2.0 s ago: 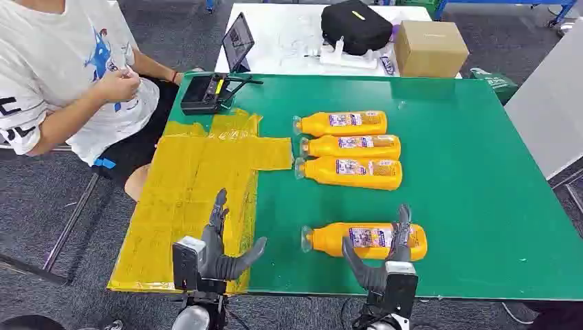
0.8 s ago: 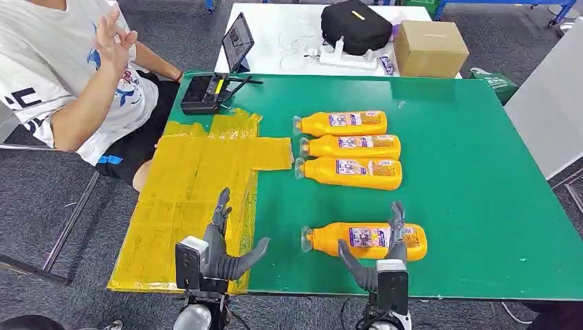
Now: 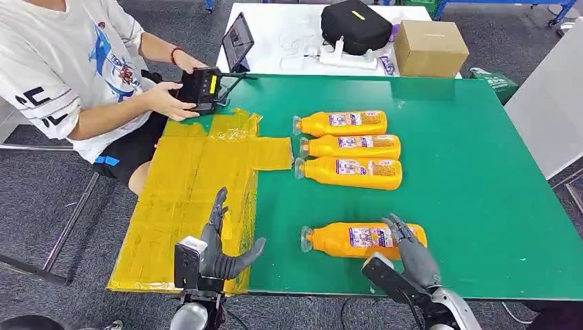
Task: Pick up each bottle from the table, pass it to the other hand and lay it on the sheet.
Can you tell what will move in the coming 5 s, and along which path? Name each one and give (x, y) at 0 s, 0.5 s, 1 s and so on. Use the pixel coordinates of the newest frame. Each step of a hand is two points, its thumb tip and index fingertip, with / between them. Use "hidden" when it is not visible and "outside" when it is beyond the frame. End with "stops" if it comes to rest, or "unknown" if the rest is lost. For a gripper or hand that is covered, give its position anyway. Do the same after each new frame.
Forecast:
orange detergent bottle: (366, 240) (368, 240) (367, 235) (368, 229) (368, 223) (369, 217) (358, 168) (324, 180) (285, 206) (261, 219) (251, 220)
orange detergent bottle: (352, 172) (352, 172) (352, 172) (352, 172) (352, 172) (352, 172) (352, 172) (354, 173) (356, 175) (366, 211) (373, 234)
black remote controller: (201, 89) (225, 16) (251, 12) (263, 18) stops
left robot hand: (263, 239)/(224, 188) (268, 239)/(231, 188) (272, 240)/(238, 188) (274, 242)/(242, 190) (275, 244)/(244, 193) (276, 246)/(247, 195) (281, 241)/(253, 192) (283, 240)/(259, 187) (284, 241)/(265, 182) (280, 240)/(262, 180) (273, 236)/(257, 184)
right robot hand: (372, 258)/(383, 218) (367, 256)/(385, 206) (361, 250)/(377, 205) (361, 244)/(373, 206) (365, 238)/(375, 205) (369, 232)/(376, 205) (362, 199)/(390, 161) (331, 214)/(356, 171) (294, 242)/(311, 195) (271, 256)/(282, 207) (257, 262)/(269, 206)
human hand (person's right) on the left: (181, 85)/(196, 106) (150, 58)/(158, 62) (141, 66)/(148, 70) (142, 71)/(148, 77) (145, 70)/(151, 75) (148, 68)/(154, 74) (152, 77)/(158, 82) (212, 110)/(217, 118) (286, 149)/(291, 161) (314, 193)/(325, 201) outside
human hand (person's left) on the right: (190, 72)/(209, 69) (209, 17)/(219, 13) (221, 14)/(231, 8) (215, 32)/(227, 25) (199, 55)/(211, 49) (183, 78)/(196, 72) (186, 76)/(202, 70) (187, 75)/(203, 70) stops

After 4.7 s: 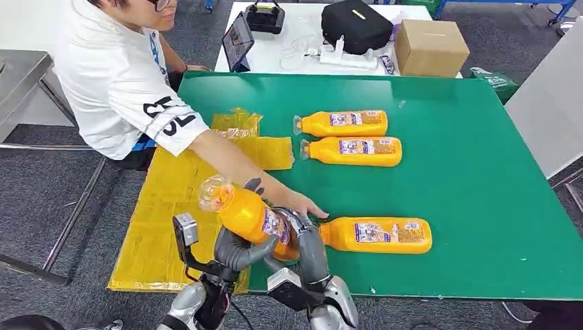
orange detergent bottle: (255, 220) (249, 220) (236, 212) (196, 170) (201, 175) (192, 187) (193, 192) (194, 194) (199, 149) (203, 115) (203, 115)
left robot hand: (276, 239)/(259, 180) (271, 233)/(255, 187) (260, 219)/(242, 184) (223, 172)/(189, 143) (212, 183)/(213, 156) (207, 197)/(213, 172) (212, 197)/(211, 166) (216, 189)/(209, 158) (206, 182)/(177, 146) (206, 187)/(160, 147) (217, 202)/(178, 158)
right robot hand: (265, 258)/(274, 209) (252, 264)/(266, 204) (254, 264)/(269, 195) (313, 240)/(320, 172) (324, 230)/(328, 159) (326, 228)/(328, 156) (327, 226)/(330, 157) (330, 231)/(336, 164) (323, 233)/(335, 172) (332, 231)/(349, 174) (353, 242)/(367, 190)
human hand (person's right) on the left: (312, 211)/(328, 216) outside outside (178, 85)/(180, 91) (173, 101)/(176, 106) (171, 105)/(175, 110) (169, 115)/(172, 121) (136, 77)/(144, 82) (156, 96)/(165, 93) (172, 100)/(184, 103) (159, 73)/(169, 83)
human hand (person's left) on the right: (193, 72)/(210, 68) (188, 74)/(204, 68) (184, 74)/(201, 67) (186, 68)/(203, 60) (209, 58)/(224, 50) (216, 45)/(230, 33) (193, 67)/(208, 61) (185, 77)/(200, 70) (186, 76)/(201, 70) (187, 75)/(202, 69) (187, 73)/(204, 66)

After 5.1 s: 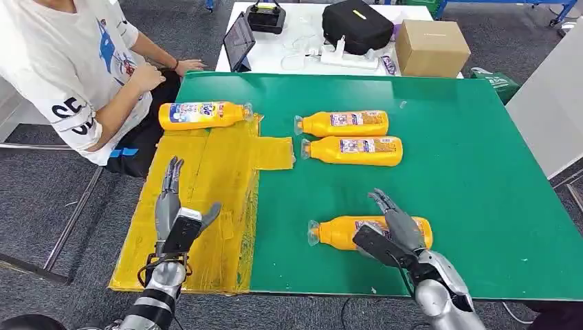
orange detergent bottle: (373, 234) (373, 234) (375, 233) (374, 231) (354, 225) (329, 218) (361, 182) (375, 159) (318, 188) (261, 218) (257, 220)
clear bottle of tea: hidden hidden hidden hidden hidden (168, 75) (143, 64) (123, 55) (125, 55) (128, 55) (126, 45)
left robot hand: (219, 204)/(181, 160) (223, 205)/(188, 160) (231, 204)/(197, 159) (238, 205)/(205, 161) (242, 206)/(209, 162) (245, 207)/(212, 162) (253, 207)/(219, 162) (260, 210)/(228, 163) (266, 221)/(247, 166) (271, 232)/(266, 170) (270, 232)/(267, 181)
right robot hand: (357, 245)/(369, 194) (378, 257)/(383, 203) (397, 256)/(405, 213) (399, 251)/(409, 209) (378, 248)/(387, 209) (353, 246)/(359, 211) (368, 224)/(398, 189) (371, 211)/(417, 174) (325, 235)/(357, 194) (280, 260)/(298, 214) (276, 261)/(293, 215)
human hand (person's right) on the left: (157, 68)/(165, 78) (169, 62)/(172, 74) (188, 61)/(189, 72) (186, 63)/(187, 74) (162, 64)/(166, 73) (133, 66)/(143, 71) (121, 45)/(132, 48) (111, 29)/(123, 30) (113, 29)/(125, 30) (115, 28)/(127, 29) (111, 27)/(127, 21)
human hand (person's left) on the right: (188, 73)/(205, 66) outside outside outside outside (160, 69)/(179, 77) (140, 64)/(155, 64) (123, 60)/(137, 54) (125, 62)/(139, 56) (127, 64)/(141, 58) (126, 51)/(141, 45)

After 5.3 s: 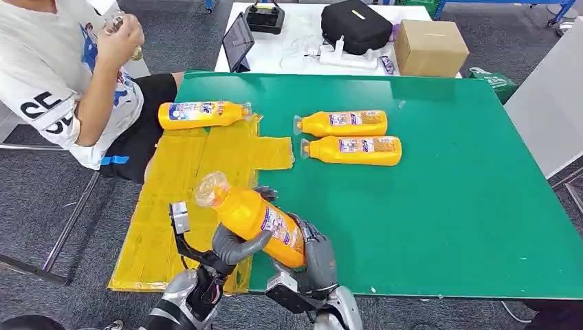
orange detergent bottle: (254, 222) (252, 219) (252, 213) (206, 166) (199, 153) (197, 171) (193, 186) (194, 192) stops
orange detergent bottle: (353, 150) (353, 150) (353, 150) (353, 150) (353, 150) (353, 150) (353, 150) (354, 151) (355, 154) (355, 178) (355, 201)
clear bottle of tea: (126, 38) hidden hidden hidden hidden hidden hidden (129, 26) (146, 25) stops
left robot hand: (270, 232)/(268, 188) (269, 229)/(262, 189) (274, 223)/(265, 185) (230, 172)/(206, 137) (206, 168)/(214, 130) (210, 183)/(219, 155) (212, 196)/(218, 174) (227, 201)/(225, 165) (221, 179)/(214, 147) (220, 187)/(199, 153) (219, 195)/(185, 160)
right robot hand: (273, 262)/(290, 215) (267, 263)/(284, 211) (260, 264)/(280, 207) (321, 239)/(337, 175) (345, 244)/(380, 156) (345, 244)/(375, 155) (343, 244)/(370, 156) (340, 238)/(357, 159) (339, 222)/(349, 162) (340, 222)/(354, 165) (342, 223)/(358, 169)
human hand (person's right) on the left: (108, 26)/(128, 16) (122, 49)/(138, 51) (126, 64)/(139, 67) (130, 66)/(142, 69) (128, 67)/(140, 69) (123, 65)/(135, 66) (120, 65)/(132, 63) (215, 92)/(234, 91) (304, 149)/(315, 154) (247, 162)/(261, 163) (190, 176)/(207, 171)
human hand (person's left) on the right: (125, 42)/(140, 36) outside outside outside outside outside outside (114, 12)/(131, 8) (130, 15)/(146, 9) stops

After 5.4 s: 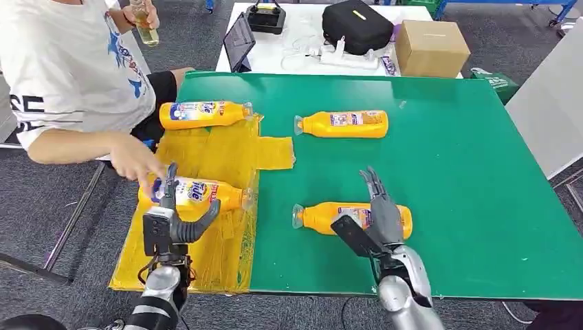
orange detergent bottle: (193, 194) (194, 168) (196, 136) stops
orange detergent bottle: (354, 219) (354, 219) (354, 216) (357, 200) (358, 194) (355, 183) (346, 161) (341, 160) (301, 197) (270, 219) (262, 222)
orange detergent bottle: (343, 124) (343, 124) (343, 124) (343, 124) (343, 124) (343, 124) (343, 124) (343, 124) (346, 125) (357, 163) (370, 215)
clear bottle of tea: (145, 20) (133, 20) (132, 24) (131, 27) (128, 32) (128, 34) (128, 33) (126, 36) (137, 37) (152, 40) (160, 41)
left robot hand: (218, 201)/(174, 164) (223, 211)/(181, 169) (224, 211)/(183, 171) (230, 210)/(191, 170) (235, 210)/(198, 171) (239, 212)/(202, 173) (241, 214)/(204, 176) (256, 215)/(230, 171) (271, 226)/(259, 167) (280, 235)/(270, 168) (286, 238)/(271, 172)
right robot hand: (343, 223)/(362, 171) (350, 222)/(373, 181) (353, 231)/(371, 183) (362, 220)/(373, 174) (365, 216)/(370, 175) (363, 208)/(368, 172) (354, 196)/(367, 156) (347, 197)/(370, 155) (309, 231)/(328, 187) (280, 254)/(292, 207) (271, 258)/(282, 208)
human hand (person's right) on the left: (148, 185)/(168, 178) (148, 149)/(160, 167) (149, 128)/(168, 141) (129, 78)/(140, 86) outside (80, 18)/(98, 16) (113, 54)/(124, 56) (205, 92)/(219, 88) (286, 120)/(301, 114) (309, 162)/(320, 165) (305, 194)/(312, 206)
human hand (person's left) on the right: (129, 13)/(146, 6) (118, 10)/(131, 5) (116, 13)/(133, 6) (114, 18)/(132, 10) (112, 23)/(129, 15) (113, 24)/(129, 17) (112, 24)/(129, 17) (108, 25)/(127, 20) (121, 28)/(139, 22) (139, 32)/(157, 25) (149, 33)/(166, 27)

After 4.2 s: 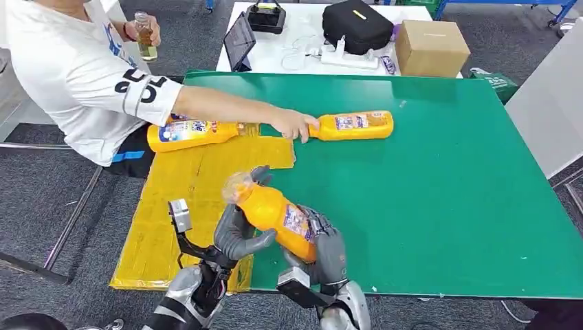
orange detergent bottle: (275, 217) (267, 220) (259, 222) (250, 222) (240, 217) (222, 189) (196, 158) (212, 153) (197, 179) (196, 187) (199, 192)
orange detergent bottle: (348, 126) (364, 188) (371, 217) (373, 224) (374, 230) stops
clear bottle of tea: (145, 37) (157, 41) (158, 36) (153, 26) (149, 17) hidden hidden hidden hidden hidden hidden
left robot hand: (274, 232)/(268, 167) (283, 236)/(271, 169) (283, 238)/(270, 177) (275, 237)/(265, 190) (268, 230)/(258, 194) (255, 196)/(233, 164) (225, 164)/(193, 136) (216, 166)/(226, 130) (206, 191)/(220, 166) (212, 197)/(222, 170) (220, 197)/(224, 168)
right robot hand: (285, 252)/(298, 206) (276, 256)/(287, 207) (268, 258)/(279, 207) (261, 259)/(272, 207) (254, 256)/(269, 201) (260, 238)/(285, 178) (307, 222)/(324, 156) (322, 217)/(343, 144) (335, 217)/(356, 139) (337, 218)/(356, 142) (336, 216)/(353, 144)
human hand (person's right) on the left: (305, 129)/(319, 124) (312, 184)/(321, 192) (285, 169)/(292, 180) (235, 106)/(243, 116) (181, 56)/(191, 63) (127, 54)/(140, 59) (127, 57)/(138, 63) (128, 57)/(138, 62) (126, 57)/(136, 62) (125, 57)/(136, 63) (119, 61)/(130, 65)
human hand (person's left) on the right: (131, 29)/(148, 22) (145, 34)/(162, 27) (146, 29)/(163, 22) (139, 17)/(155, 11) (134, 8)/(149, 2) outside outside outside outside outside outside

